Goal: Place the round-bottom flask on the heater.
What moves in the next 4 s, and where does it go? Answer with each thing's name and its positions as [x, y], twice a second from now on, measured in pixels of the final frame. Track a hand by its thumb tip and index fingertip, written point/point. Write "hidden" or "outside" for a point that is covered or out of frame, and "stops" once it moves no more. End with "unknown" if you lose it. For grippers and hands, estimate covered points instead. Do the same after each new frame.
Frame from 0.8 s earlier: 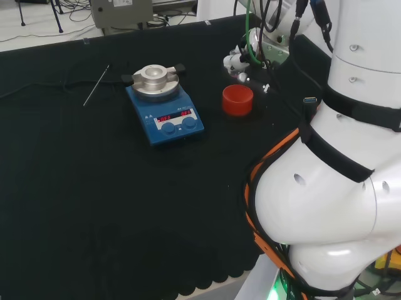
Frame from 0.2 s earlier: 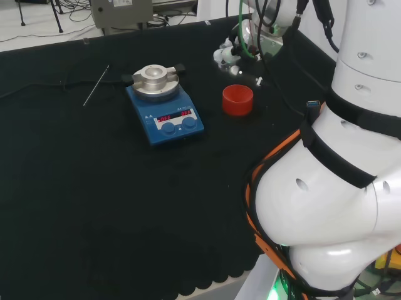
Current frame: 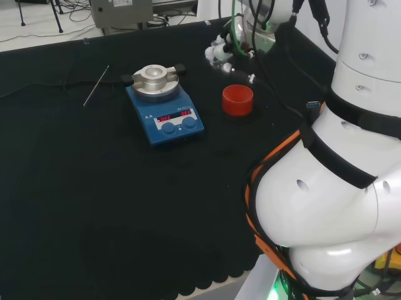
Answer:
clear round-bottom flask: [217, 62] [194, 56] [173, 53] [158, 58] [153, 65] [154, 69] stops
white five-fingered robot hand: [222, 58]/[211, 58] [200, 51]/[188, 51] [179, 47]/[167, 48] [163, 51]/[151, 53] [158, 57]/[147, 60] [159, 61]/[148, 64] stops

